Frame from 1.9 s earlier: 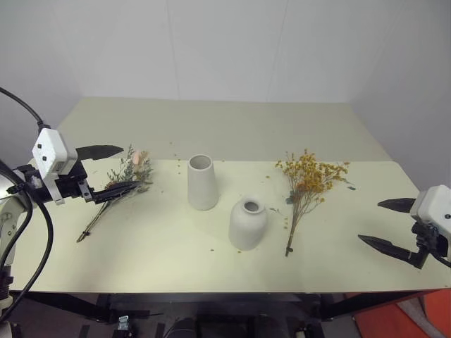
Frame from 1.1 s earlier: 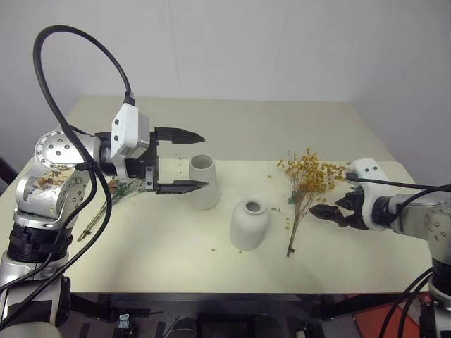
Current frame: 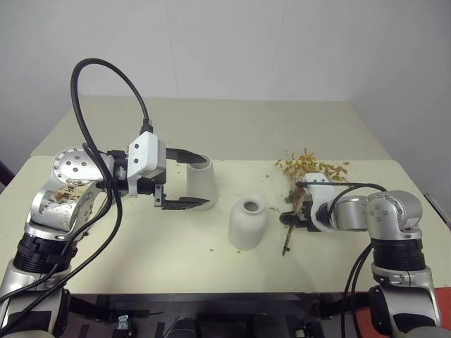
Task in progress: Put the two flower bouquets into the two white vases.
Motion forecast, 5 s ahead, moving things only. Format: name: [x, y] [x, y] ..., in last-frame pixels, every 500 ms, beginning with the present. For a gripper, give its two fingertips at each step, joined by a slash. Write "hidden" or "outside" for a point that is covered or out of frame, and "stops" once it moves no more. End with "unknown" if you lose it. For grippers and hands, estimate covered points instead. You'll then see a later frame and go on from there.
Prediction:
yellow flower bouquet: [305, 190] [297, 185] [327, 115] [373, 46] [322, 63] [300, 81] [303, 120] [307, 159] [283, 173] [258, 175] [254, 175]
left gripper: [208, 161]/[210, 201] [205, 159]/[208, 199] [197, 154]/[201, 193] [189, 153]/[193, 191] [189, 155]/[193, 194] [184, 158]/[190, 196] [185, 155]/[191, 194] [187, 153]/[192, 192] [189, 154]/[194, 193] [190, 154]/[193, 193] [151, 118]/[170, 153]
right gripper: [290, 215]/[279, 218] [293, 210]/[289, 213] [315, 163]/[312, 164] [312, 114]/[308, 116] [264, 134]/[260, 137] [249, 150]/[245, 153] [250, 166]/[243, 171] [251, 181]/[242, 189] [265, 182]/[249, 204] [292, 182]/[273, 212] [355, 141]/[332, 176]

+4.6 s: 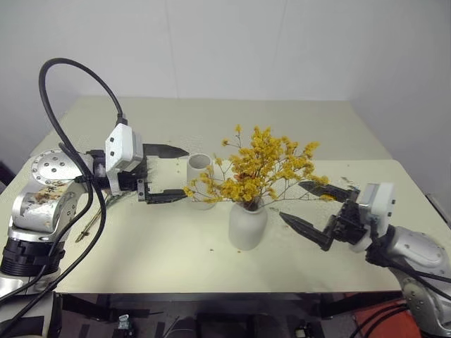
yellow flower bouquet: [256, 176] [254, 175] [252, 176] [252, 176] [249, 175] [249, 172] [252, 168] [257, 165] stops
green and pink flower bouquet: [121, 187] [121, 187] [121, 187] [118, 187] [115, 187] [116, 187] [125, 175] [106, 78] [104, 31] [131, 30] [164, 44]
left gripper: [190, 154]/[192, 193] [141, 109]/[165, 143] [99, 132]/[127, 149] [94, 164]/[116, 176] [90, 202]/[104, 208] [107, 209]/[112, 213] [112, 199]/[114, 202] [113, 124]/[115, 127] [125, 77]/[127, 80] [150, 78]/[153, 80] [179, 95]/[182, 97]
right gripper: [298, 183]/[279, 213] [369, 131]/[345, 167] [290, 67]/[276, 96] [262, 85]/[250, 109] [249, 101]/[242, 129] [249, 107]/[242, 132] [253, 104]/[247, 130] [260, 107]/[258, 130] [264, 97]/[257, 124] [265, 91]/[254, 118] [264, 91]/[252, 116]

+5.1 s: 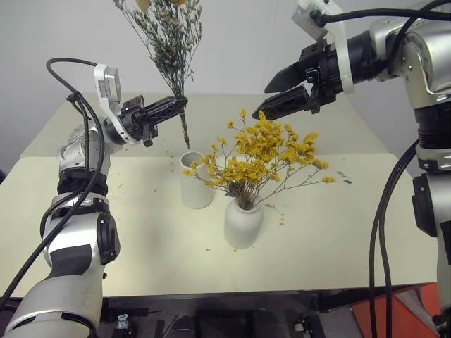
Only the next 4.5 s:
green and pink flower bouquet: [171, 46] [179, 65] [187, 81] [193, 94] [198, 126] [201, 133] stops
left gripper: [185, 98]/[188, 101] [192, 115]/[195, 118] [196, 129]/[199, 133] [191, 133]/[198, 143] [176, 131]/[186, 154] [135, 122]/[152, 145] [115, 128]/[137, 152] [101, 136]/[124, 164] [93, 146]/[111, 177] [97, 152]/[113, 184]
right gripper: [264, 92]/[252, 116] [263, 92]/[250, 117] [263, 93]/[251, 118] [264, 96]/[252, 120] [264, 95]/[252, 120] [292, 64]/[276, 92] [363, 93]/[344, 122] [389, 158]/[375, 189] [375, 180]/[365, 212] [369, 182]/[359, 213]

